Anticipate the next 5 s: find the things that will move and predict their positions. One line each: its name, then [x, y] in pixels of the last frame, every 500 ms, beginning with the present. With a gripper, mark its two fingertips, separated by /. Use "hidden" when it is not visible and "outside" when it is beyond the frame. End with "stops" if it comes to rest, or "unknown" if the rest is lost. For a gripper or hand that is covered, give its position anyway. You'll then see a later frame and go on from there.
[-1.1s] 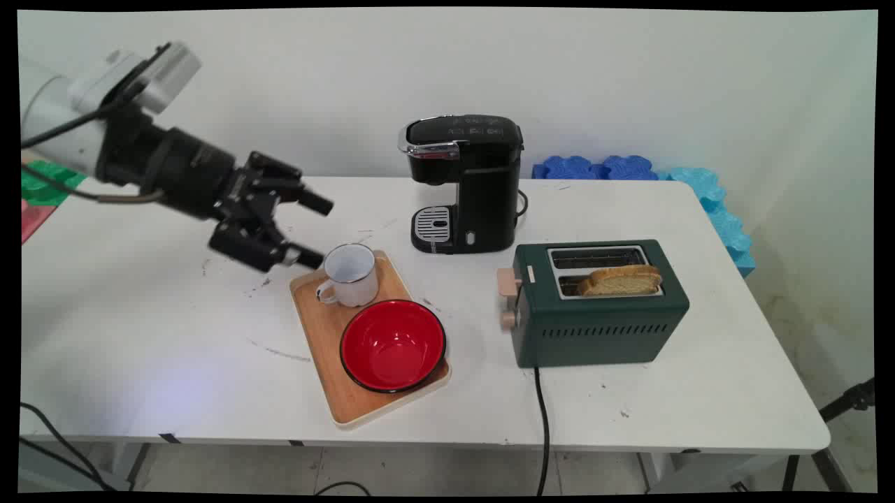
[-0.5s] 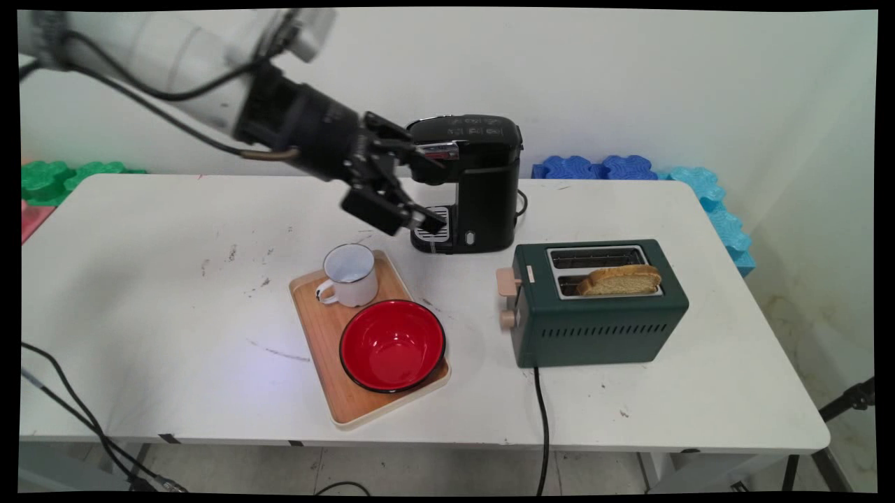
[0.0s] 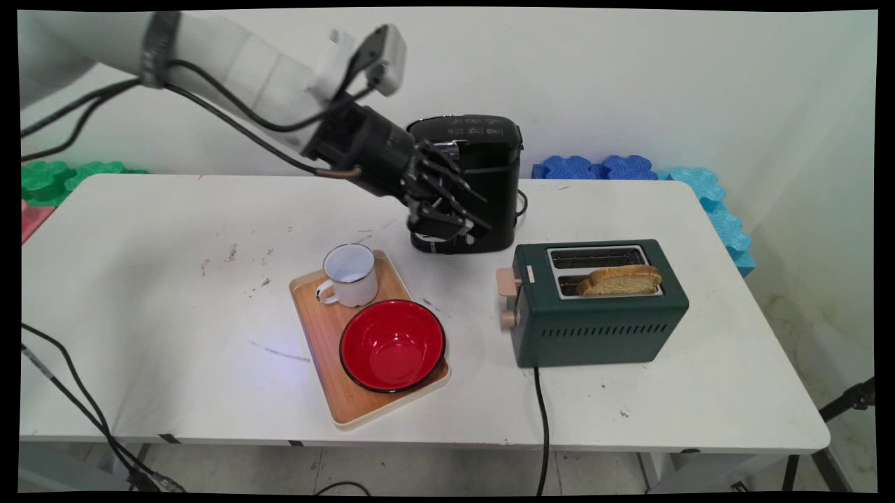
pink toaster lever: [508, 282] [508, 282] [508, 282] [508, 282] [508, 282] [508, 282] [506, 286] [506, 290] [506, 296] stops
black robot gripper: [482, 232]/[487, 204] [497, 239]/[502, 233] [499, 254]/[505, 249] [499, 270]/[505, 265] [503, 279]/[509, 274] [506, 282]/[512, 276] [506, 283]/[512, 278] [504, 289]/[510, 283] [501, 294]/[507, 288] stops

